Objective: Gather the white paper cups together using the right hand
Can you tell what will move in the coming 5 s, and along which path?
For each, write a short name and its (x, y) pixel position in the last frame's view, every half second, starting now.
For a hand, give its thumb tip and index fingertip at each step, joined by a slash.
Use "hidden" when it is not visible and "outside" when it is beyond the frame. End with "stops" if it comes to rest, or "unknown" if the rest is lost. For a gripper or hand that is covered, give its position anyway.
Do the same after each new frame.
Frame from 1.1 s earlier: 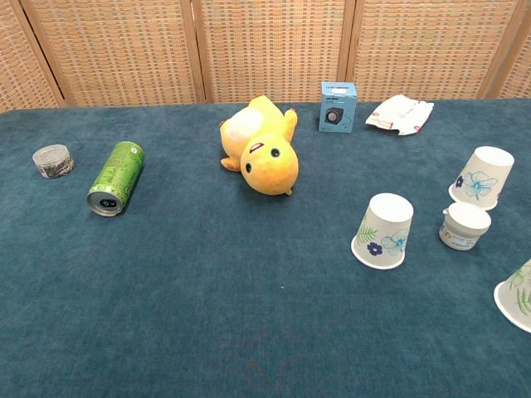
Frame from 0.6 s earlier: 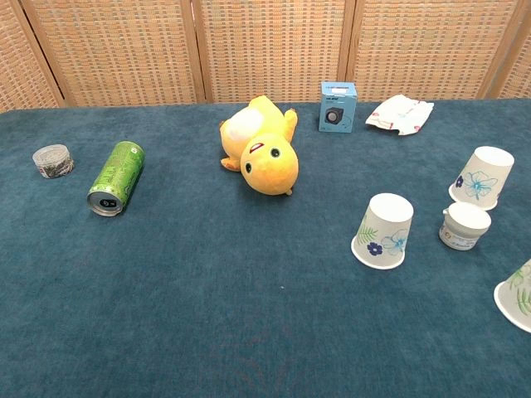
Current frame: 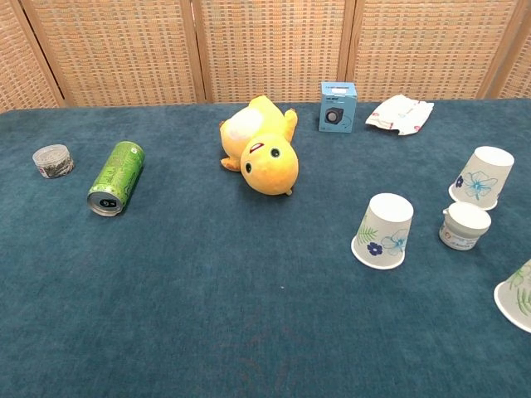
white paper cup with fern print: (529, 294) (529, 294) (523, 286) (503, 259) (459, 242) (433, 236) (425, 231) stops
white paper cup with fern and flowers: (383, 231) (383, 231) (383, 231) (383, 231) (382, 231) (375, 230) (364, 228) stops
five-fingered robot hand: outside outside (529, 282)/(529, 239) (523, 263)/(506, 221) (478, 247)/(454, 206) (447, 243)/(420, 199) (440, 241)/(402, 189) (443, 204)/(399, 117) (482, 168)/(446, 97) (487, 176)/(455, 124) (485, 180)/(466, 145)

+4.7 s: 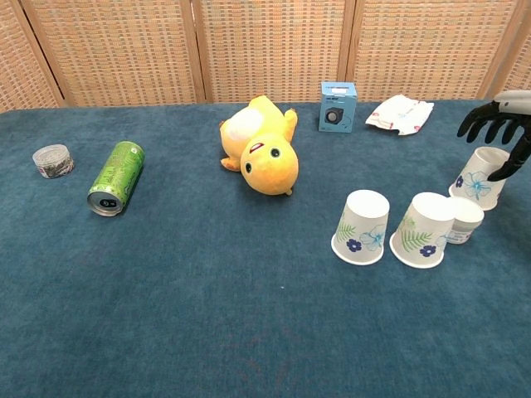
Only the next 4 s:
white paper cup with blue flower: (481, 178) (478, 177) (435, 155) (408, 158) (404, 169) (412, 175) (417, 180) stops
five-fingered robot hand: (488, 179)/(459, 135) (484, 180)/(471, 151) (446, 159)/(429, 124) (421, 163)/(399, 125) (416, 176)/(391, 137) (423, 182)/(398, 144) (429, 183)/(378, 115) outside outside

